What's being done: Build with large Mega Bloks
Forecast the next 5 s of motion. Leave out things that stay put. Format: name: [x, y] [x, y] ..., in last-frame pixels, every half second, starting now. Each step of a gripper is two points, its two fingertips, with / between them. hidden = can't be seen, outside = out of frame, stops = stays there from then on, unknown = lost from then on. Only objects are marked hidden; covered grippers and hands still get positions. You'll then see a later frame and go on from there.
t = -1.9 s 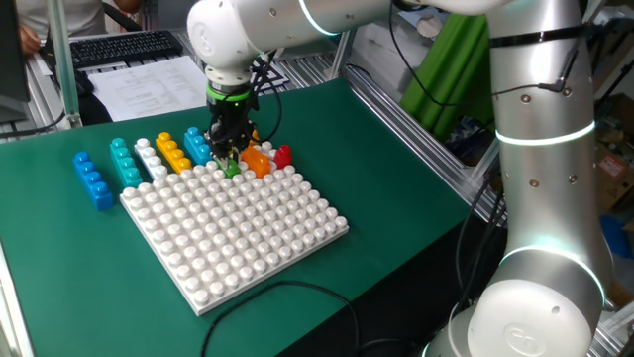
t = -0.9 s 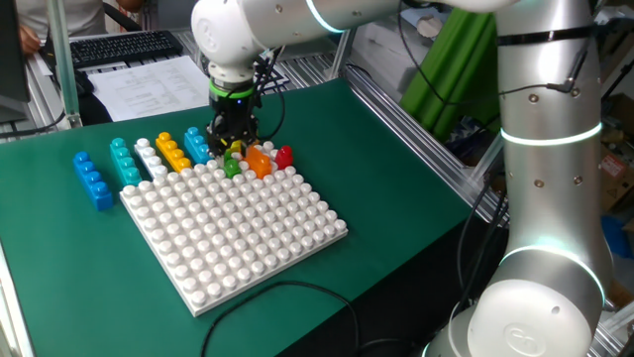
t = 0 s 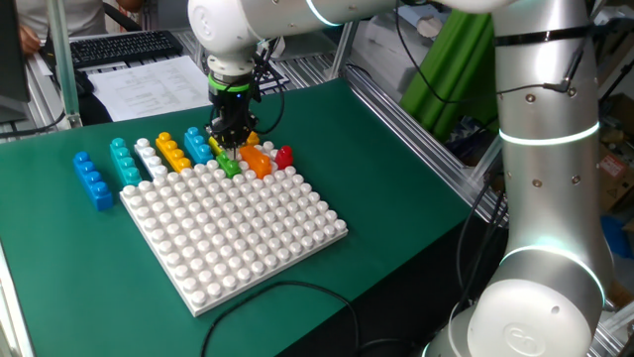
gripper: [230, 160]/[234, 159] [229, 160]/[229, 160] [236, 153]/[236, 153] [252, 142]/[252, 142] [271, 140]/[271, 140] [279, 141]/[279, 141] stops

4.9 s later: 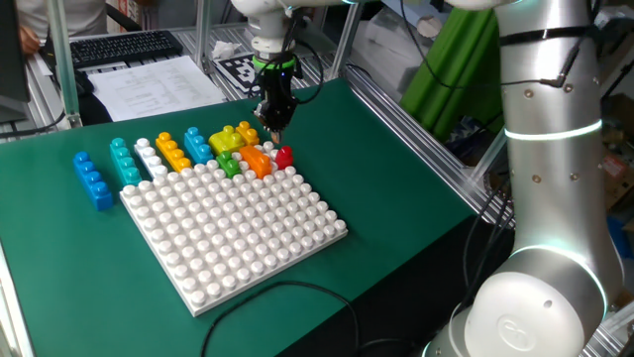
gripper: [279, 144]/[279, 144] [288, 148]/[288, 148] [287, 151]/[287, 151] [285, 152]/[285, 152] [285, 153]/[285, 153] [284, 148]/[284, 148] [266, 140]/[267, 140] [256, 146]/[265, 143] [257, 144]/[270, 141] stops

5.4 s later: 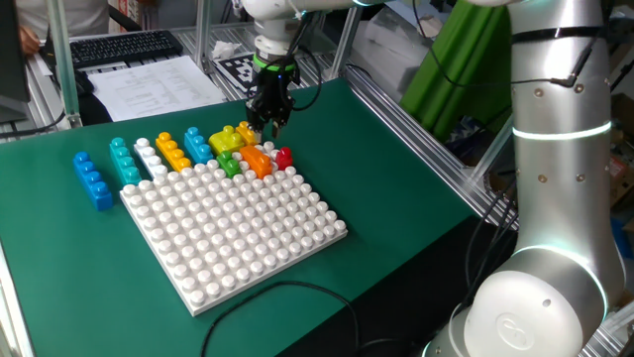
gripper: [259, 142]/[272, 139] [258, 141]/[271, 138] [244, 126]/[264, 123] [245, 126]/[260, 123] [244, 128]/[257, 126] [242, 131]/[256, 128] [243, 131]/[255, 128] [242, 135]/[255, 132] [240, 138]/[252, 134] [243, 137]/[252, 134] [247, 126]/[256, 124]

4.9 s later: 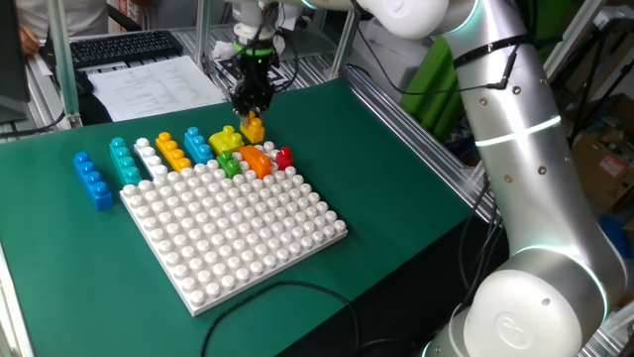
short golden yellow block: [253, 127] [249, 120] [237, 130] [226, 140] [218, 146] [212, 153] [206, 159] [204, 163] [205, 165] stops
gripper: [247, 128]/[256, 125] [241, 120]/[251, 118] [231, 127]/[242, 126] [219, 139]/[231, 137] [211, 148]/[223, 146] [201, 156]/[212, 154] [198, 160]/[209, 158] [199, 164]/[210, 162] [197, 165]/[208, 162] stops

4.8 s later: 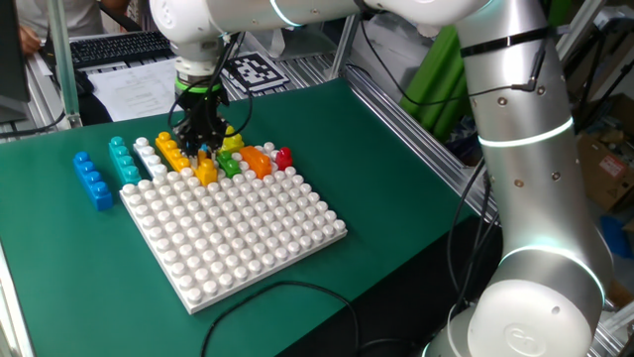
gripper: [197, 169]/[207, 165] [196, 169]/[207, 166] [196, 170]/[206, 166] [190, 169]/[213, 162] [189, 149]/[221, 140] [197, 137]/[226, 128] [207, 134]/[235, 125] [211, 130]/[238, 121] [213, 137]/[240, 127] [212, 140]/[238, 131] [214, 147]/[239, 137]

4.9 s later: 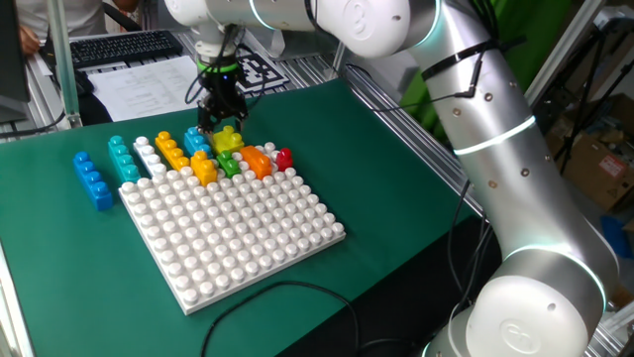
lime square block: [227, 142] [228, 141] [229, 140] [230, 139] [226, 125] [219, 116] [211, 121] [206, 136] [206, 138] stops
gripper: [213, 146]/[238, 136] [214, 148]/[239, 138] [215, 149]/[238, 139] [218, 145]/[236, 137] [215, 129]/[235, 122] [207, 121]/[229, 115] [199, 127]/[223, 121] [188, 137]/[213, 134] [188, 141]/[214, 137] stops

